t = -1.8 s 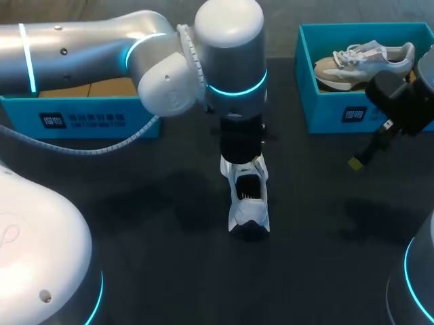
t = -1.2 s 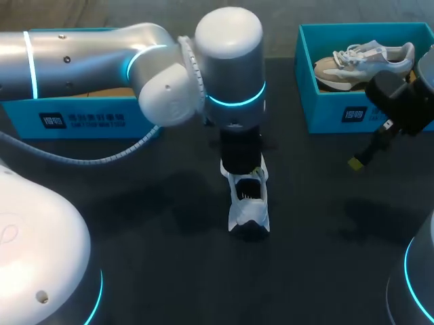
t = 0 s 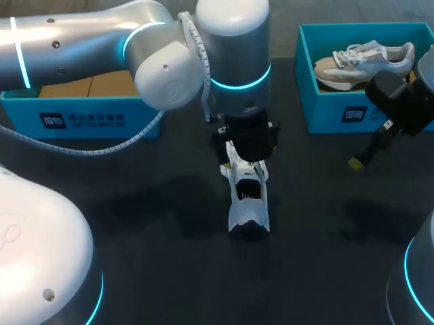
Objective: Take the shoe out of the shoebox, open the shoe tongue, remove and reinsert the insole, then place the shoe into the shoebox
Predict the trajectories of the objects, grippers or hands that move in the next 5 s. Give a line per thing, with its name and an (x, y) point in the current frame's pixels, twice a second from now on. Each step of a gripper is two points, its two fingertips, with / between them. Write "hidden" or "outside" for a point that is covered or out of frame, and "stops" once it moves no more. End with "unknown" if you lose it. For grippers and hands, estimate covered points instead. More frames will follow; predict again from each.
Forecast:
white sneaker with black logo: (245, 179) (245, 179) (245, 179) (245, 179) (245, 179) (245, 179) (245, 179) (236, 176) (235, 160) (233, 135) (230, 113)
robot's left gripper: (265, 152)/(230, 165) (263, 147)/(231, 166) (259, 155)/(240, 186) (249, 180)/(249, 216) (246, 193)/(248, 228) (248, 201)/(251, 234) (246, 215)/(248, 232) (247, 226)/(248, 232) (244, 210)/(244, 217) (232, 187)/(230, 193) (226, 167)/(224, 173)

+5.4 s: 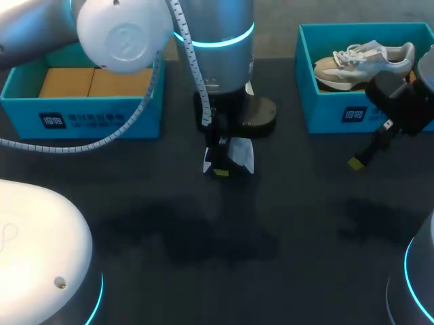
white sneaker with black logo: (229, 112) (207, 96) (161, 83) (117, 71) (79, 57) (42, 44) (22, 35) (26, 33) (37, 35) (49, 36) (54, 46)
robot's left gripper: (225, 167)/(223, 174) (191, 146)/(187, 151) (143, 126)/(139, 131) (89, 107)/(85, 112) (42, 96)/(38, 100) (17, 80)/(13, 85) (5, 66)/(2, 70) (7, 63)/(3, 67) outside outside outside

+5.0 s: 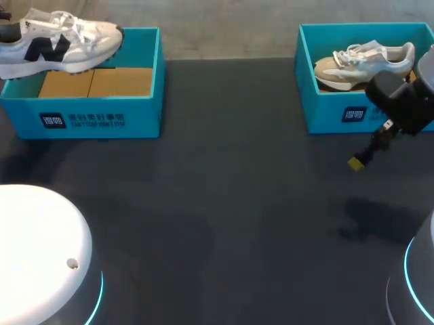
white sneaker with black logo: (54, 46) (53, 49) (60, 51) (66, 53) (73, 65) (80, 73) (84, 79) (87, 85) (88, 89) (89, 95) (89, 100)
robot's left gripper: outside outside outside (11, 54)/(4, 53) (21, 66)/(14, 65) (29, 74)/(22, 73) (35, 82)/(29, 81) (37, 89)/(31, 87) (38, 93)/(32, 92) (37, 100)/(31, 99) (38, 106)/(32, 104)

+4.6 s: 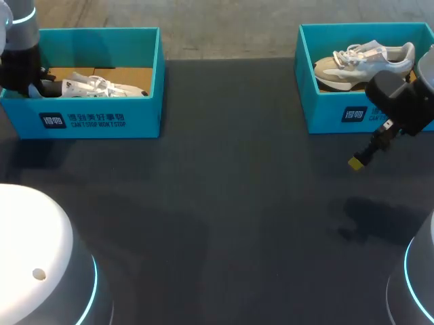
robot's left gripper: (37, 102)/(31, 100) (38, 106)/(32, 105) (39, 108)/(32, 107) (54, 105)/(26, 100) (49, 86)/(18, 82) (43, 61)/(11, 57) (46, 46)/(12, 43) (53, 38)/(18, 40) (62, 43)/(27, 47) (74, 59)/(38, 67) (82, 67)/(47, 79)
robot's right gripper: (354, 166)/(373, 147) (354, 166)/(373, 147) (354, 166)/(373, 147) (354, 166)/(373, 147) (354, 166)/(373, 147) (354, 166)/(373, 147) (358, 165)/(377, 145) (383, 112)/(410, 94) (399, 76)/(431, 67) (397, 71)/(427, 62) (398, 69)/(429, 60)

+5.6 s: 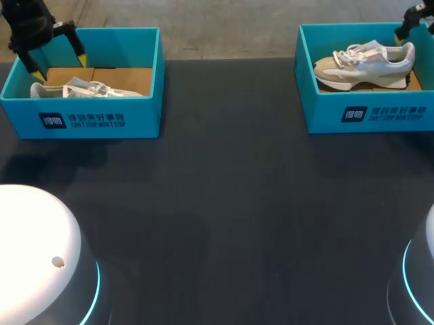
beige and white sneaker: (365, 67) (365, 67) (365, 67) (365, 67) (365, 67) (365, 67) (364, 67) (364, 67) (363, 67) (366, 57) (370, 45)
robot's right gripper: (399, 41)/(429, 31) (391, 27)/(422, 23) (394, 34)/(424, 31) (401, 41)/(432, 39) (402, 48)/(423, 47) (400, 50)/(418, 49) (402, 56)/(418, 56) (400, 63)/(416, 63) (402, 67)/(412, 67) (405, 65)/(409, 65) (412, 49)/(416, 49)

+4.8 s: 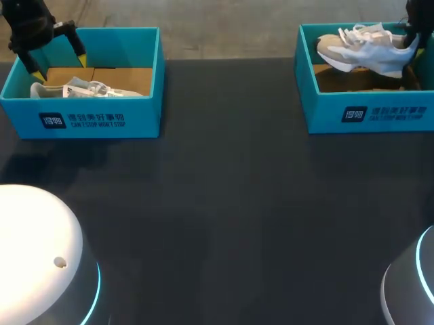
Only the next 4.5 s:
beige and white sneaker: (367, 51) (374, 35) (377, 21) (378, 14) (379, 15) (377, 15) (371, 14) (363, 20) (347, 38) (322, 61)
robot's right gripper: (409, 56)/(414, 56) (418, 38)/(422, 38) (424, 23)/(429, 23) (426, 16)/(430, 16) (426, 16)/(430, 16) (427, 12)/(432, 12) (426, 10)/(431, 10) (420, 18)/(425, 18) (405, 32)/(410, 31) (381, 52)/(386, 51)

